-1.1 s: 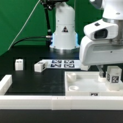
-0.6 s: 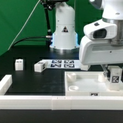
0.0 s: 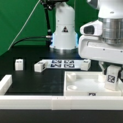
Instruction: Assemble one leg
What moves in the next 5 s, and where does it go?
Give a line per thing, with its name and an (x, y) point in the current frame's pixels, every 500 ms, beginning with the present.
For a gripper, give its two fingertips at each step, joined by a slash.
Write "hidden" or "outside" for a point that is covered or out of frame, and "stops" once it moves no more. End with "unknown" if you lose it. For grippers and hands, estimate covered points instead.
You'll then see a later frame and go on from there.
white table leg with tags: (113, 78) (113, 79) (113, 79) (113, 79) (113, 79) (113, 79) (113, 79) (114, 79) stops
gripper: (108, 75)/(118, 77) (111, 75)/(118, 79) (108, 73)/outside (103, 75)/outside (102, 77)/outside (108, 76)/(118, 75) (107, 76)/(118, 75) (110, 75)/(120, 78) (112, 75)/(119, 78) (105, 74)/outside (104, 77)/outside

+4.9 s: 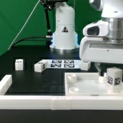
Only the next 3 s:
white table leg with tags: (114, 80) (114, 80) (113, 80) (112, 81) (105, 81) (101, 80) (101, 81)
white square tabletop: (95, 85) (95, 85) (95, 85) (93, 85) (87, 84) (82, 84) (82, 84)
gripper: (104, 76)/outside (103, 79)/(122, 75) (106, 78)/(118, 76) (107, 77)/(118, 77) (102, 77)/(112, 79) (95, 76)/(104, 79) (91, 74)/(109, 82)

